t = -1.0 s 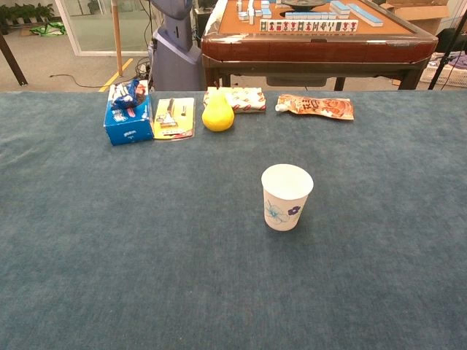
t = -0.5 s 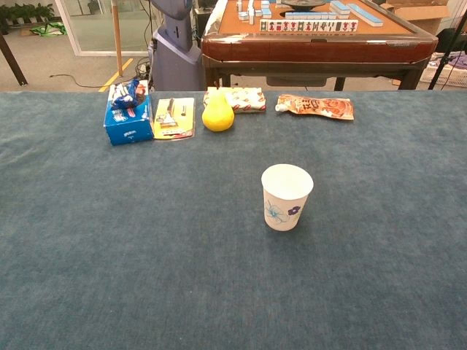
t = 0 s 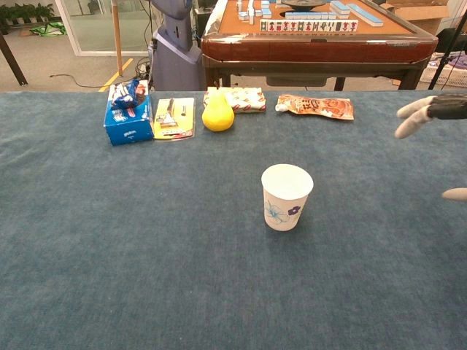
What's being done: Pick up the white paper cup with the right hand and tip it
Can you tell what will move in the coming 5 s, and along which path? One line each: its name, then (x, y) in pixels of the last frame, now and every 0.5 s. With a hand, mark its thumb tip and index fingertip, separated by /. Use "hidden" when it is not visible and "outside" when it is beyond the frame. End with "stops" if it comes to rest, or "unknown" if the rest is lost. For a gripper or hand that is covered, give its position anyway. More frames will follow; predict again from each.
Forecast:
white floral paper cup: (285, 197) (285, 197) (285, 197) (285, 197) (295, 190) (336, 168) (383, 153) (362, 169) (355, 175) stops
five-fingered robot hand: (444, 195)/(396, 136) (346, 203)/(297, 140) (309, 211)/(263, 152) (293, 208)/(256, 163) (302, 195)/(276, 165) (342, 173)/(319, 154) (390, 162)/(361, 147) (385, 176)/(332, 138) (385, 167)/(343, 118) (394, 177)/(359, 133) (383, 185)/(355, 151)

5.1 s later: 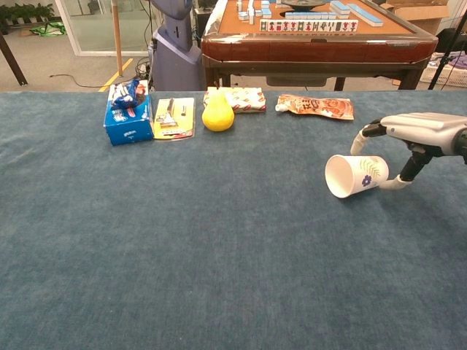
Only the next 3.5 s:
white floral paper cup: (355, 175) (354, 174) (352, 171) (367, 157) (384, 142) (382, 145) (374, 160) (374, 160)
five-fingered robot hand: (380, 186)/(354, 155) (377, 182)/(358, 157) (372, 175)/(355, 153) (386, 154)/(361, 139) (403, 134)/(373, 125) (401, 138)/(362, 122) (400, 152)/(340, 116) (408, 146)/(387, 104)

